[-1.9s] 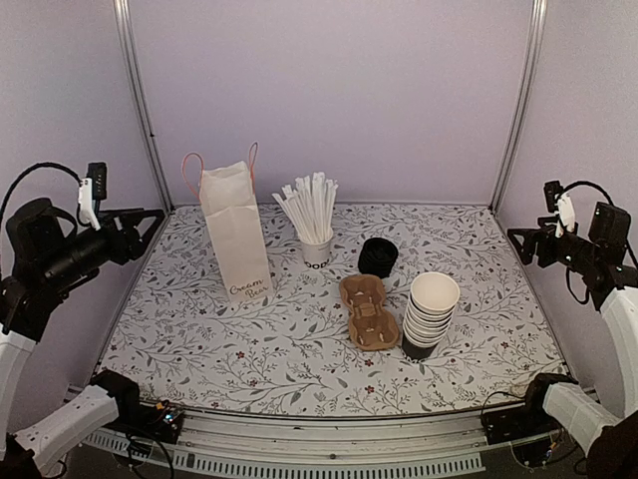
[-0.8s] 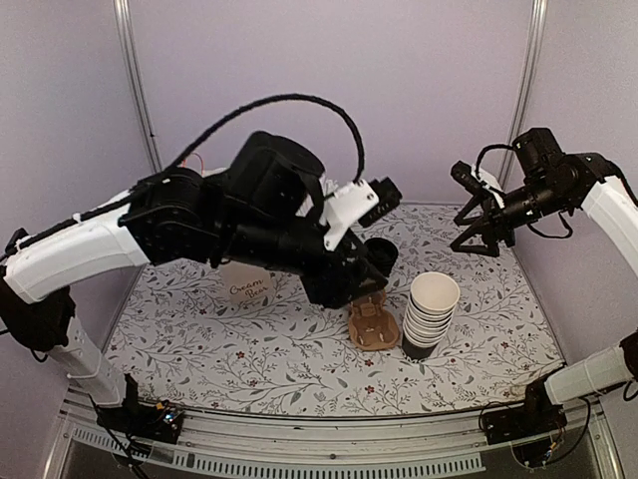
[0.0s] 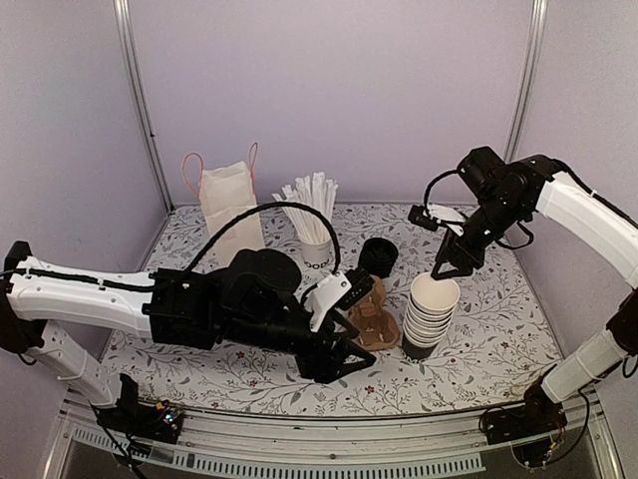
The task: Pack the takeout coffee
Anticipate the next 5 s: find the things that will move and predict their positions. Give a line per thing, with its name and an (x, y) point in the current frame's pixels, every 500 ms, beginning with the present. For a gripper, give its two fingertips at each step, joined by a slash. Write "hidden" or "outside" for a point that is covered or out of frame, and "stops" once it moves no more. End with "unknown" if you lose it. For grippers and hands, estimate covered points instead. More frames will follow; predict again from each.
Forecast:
stack of paper cups: (430, 316) (433, 316) (447, 288) (458, 254) (460, 240) stops
black paper cup: (433, 299) (437, 299) (450, 273) (461, 239) (463, 224) (462, 224) (462, 224) (462, 224) (462, 224) (463, 217) (470, 193)
robot's left gripper: (358, 335)/(374, 362) (351, 336)/(367, 361) (351, 335)/(368, 360) (349, 336)/(365, 362) (344, 337)/(361, 362) (330, 307)/(352, 331) (321, 294)/(345, 313) (316, 296)/(340, 315) (311, 300)/(334, 319) (302, 303)/(324, 321) (304, 307)/(327, 325)
robot's right gripper: (434, 277)/(438, 262) (436, 284)/(436, 283) (449, 265)/(449, 264) (470, 218)/(470, 217) (466, 216)/(475, 211) (482, 184)/(488, 178) (459, 219)/(464, 213) (456, 224)/(460, 219) (455, 214)/(462, 207) (454, 222)/(457, 219) (463, 201)/(463, 201)

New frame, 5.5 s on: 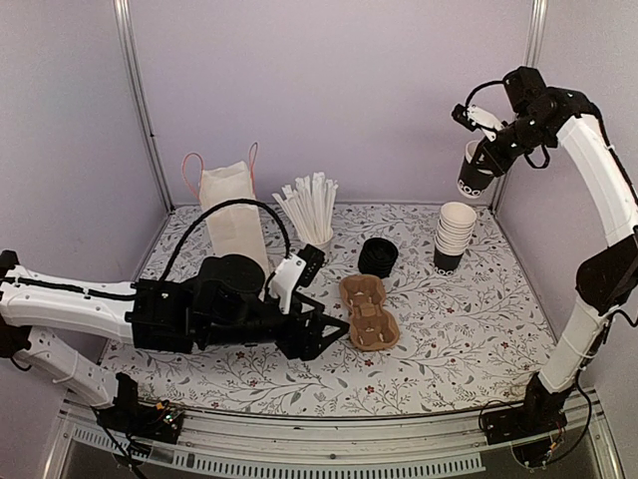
black paper cup: (477, 169) (472, 203) (467, 238) (468, 227) (464, 227) (404, 277) (358, 310) (352, 317) stops
brown cardboard cup carrier: (369, 312) (369, 312) (369, 312) (420, 324) (445, 338) stops
robot's left gripper: (323, 308)/(347, 326) (333, 317)/(361, 324) (333, 317)/(370, 320) (412, 329)/(441, 341) (391, 368)/(416, 388) (304, 346)/(335, 358) (260, 346)/(292, 348) (258, 346)/(290, 347) (261, 347)/(293, 350) (272, 328)/(305, 333) (277, 325)/(310, 333)
robot's right gripper: (474, 165)/(474, 165) (471, 233)/(471, 233) (478, 248)/(478, 247) (482, 229)/(482, 228) (476, 227)/(476, 227) (411, 283)/(411, 282) (360, 316)/(360, 315) (352, 322)/(351, 321) (351, 327)/(350, 318) (378, 317)/(375, 301) (422, 358)/(420, 331)

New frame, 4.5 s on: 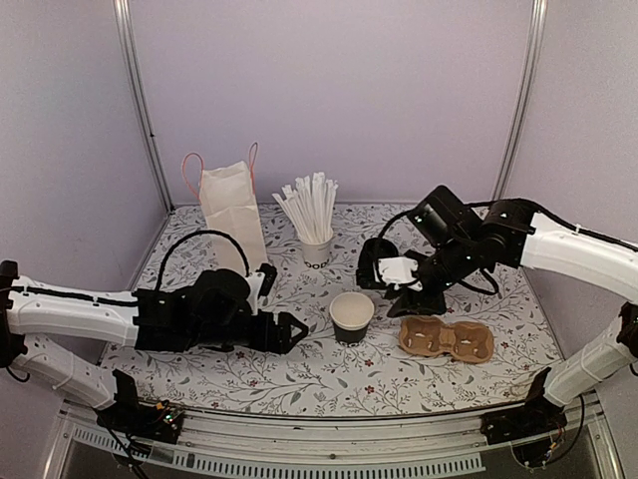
brown cardboard cup carrier: (446, 338) (446, 338) (448, 338) (462, 333) (465, 330) stops
robot's left gripper: (274, 325)/(306, 330) (277, 325)/(310, 333) (266, 322)/(297, 329) (260, 324)/(291, 330) (258, 326)/(289, 331) (263, 327)/(292, 335) stops
robot's right gripper: (390, 315)/(388, 298) (419, 356)/(418, 327) (404, 353)/(403, 317) (410, 338)/(413, 305) (398, 284)/(403, 261) (370, 262)/(374, 248) (372, 263)/(377, 252) (374, 266)/(377, 259) (375, 268)/(376, 265) (376, 259)/(377, 257) (377, 266)/(378, 264)

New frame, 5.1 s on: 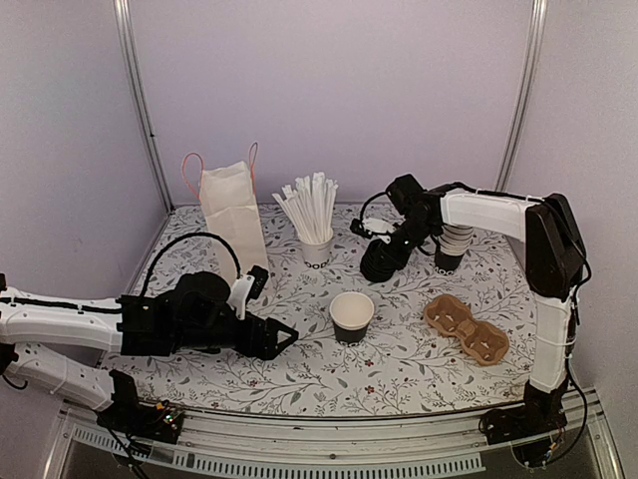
stack of black lids: (379, 260) (379, 261) (381, 261) (382, 256) (385, 246) (380, 258) stops
black plastic lid: (381, 253) (381, 254) (383, 254) (384, 245) (389, 234) (384, 248) (383, 251) (383, 251) (383, 251) (385, 249) (374, 224)
robot's left gripper: (267, 325)/(297, 335) (268, 325)/(297, 335) (268, 325)/(297, 335) (270, 327)/(300, 338) (274, 323)/(304, 333) (280, 320)/(311, 331) (282, 320)/(314, 332) (282, 320)/(314, 331) (282, 319)/(313, 330) (283, 316)/(314, 328) (298, 281)/(332, 299)
robot's right gripper: (377, 266)/(379, 264) (377, 266)/(379, 261) (379, 266)/(380, 264) (380, 258)/(381, 257) (386, 244)/(387, 242) (382, 250)/(384, 248) (381, 254)/(385, 250) (382, 258)/(387, 253) (380, 260)/(385, 255) (381, 259)/(383, 257) (374, 235)/(374, 233)

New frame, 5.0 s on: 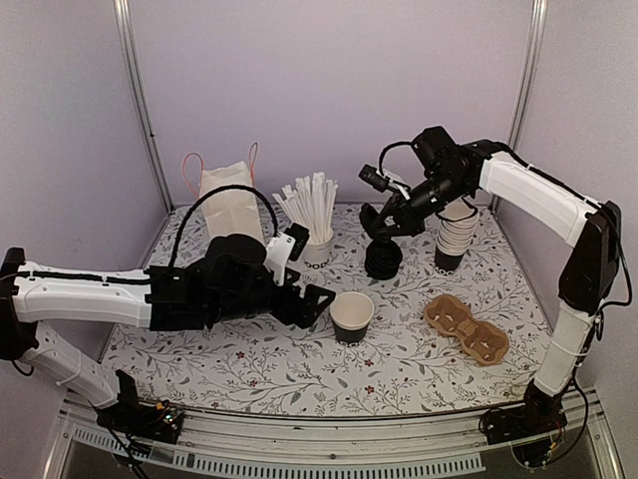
black paper cup: (351, 317) (351, 317) (351, 317) (351, 317) (351, 317) (351, 317) (351, 317) (351, 317) (344, 321) (341, 322) (329, 339)
black plastic lid: (373, 222) (359, 233) (362, 234) (366, 233) (367, 232) (367, 231) (365, 231) (328, 239) (288, 263) (270, 283) (278, 297)
robot's left gripper: (299, 277)/(334, 297) (312, 227)/(353, 267) (343, 211)/(379, 262) (349, 214)/(375, 265) (351, 217)/(373, 263) (357, 216)/(379, 261) (356, 215)/(376, 254) (318, 221)/(343, 256) (268, 256)/(292, 282) (255, 271)/(278, 297) (238, 273)/(261, 297)
robot's right gripper: (371, 236)/(372, 234) (371, 243)/(369, 243) (376, 242)/(374, 242) (381, 240)/(379, 240) (383, 244)/(381, 244) (380, 238)/(378, 238) (381, 237)/(377, 237) (379, 239)/(370, 232) (377, 306)/(377, 286) (369, 327)/(365, 303) (347, 366)/(336, 340)

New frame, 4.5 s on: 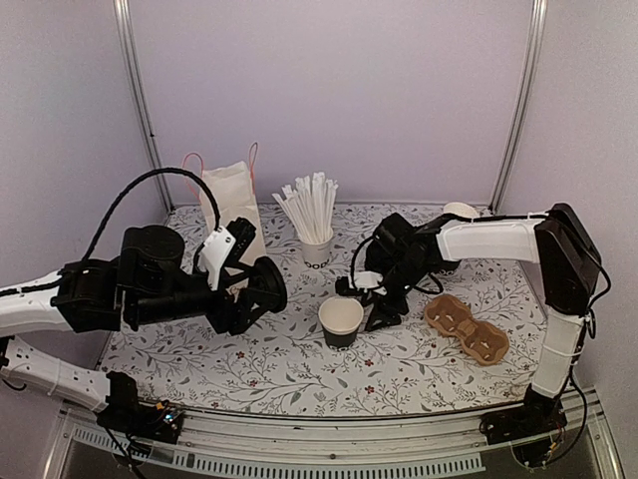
black paper cup: (341, 322) (328, 340) (316, 357) stops
black plastic lid: (269, 284) (279, 297) (289, 311) (299, 327) (309, 344) (311, 352) stops
robot's left gripper: (253, 272)/(277, 298) (238, 274)/(261, 297) (271, 293)/(289, 318) (304, 319)/(321, 343) (310, 336)/(326, 365) (303, 334)/(319, 365) (304, 334)/(321, 367) (308, 329)/(330, 370) (295, 290)/(322, 335) (263, 317)/(291, 329) (284, 326)/(305, 328)
robot's right gripper: (367, 330)/(363, 306) (346, 369)/(335, 344) (365, 322)/(358, 295) (373, 288)/(377, 261) (378, 276)/(386, 251) (378, 276)/(385, 251) (378, 276)/(385, 252) (378, 277)/(385, 253) (380, 267)/(389, 244) (381, 224)/(395, 201) (371, 316)/(370, 310)

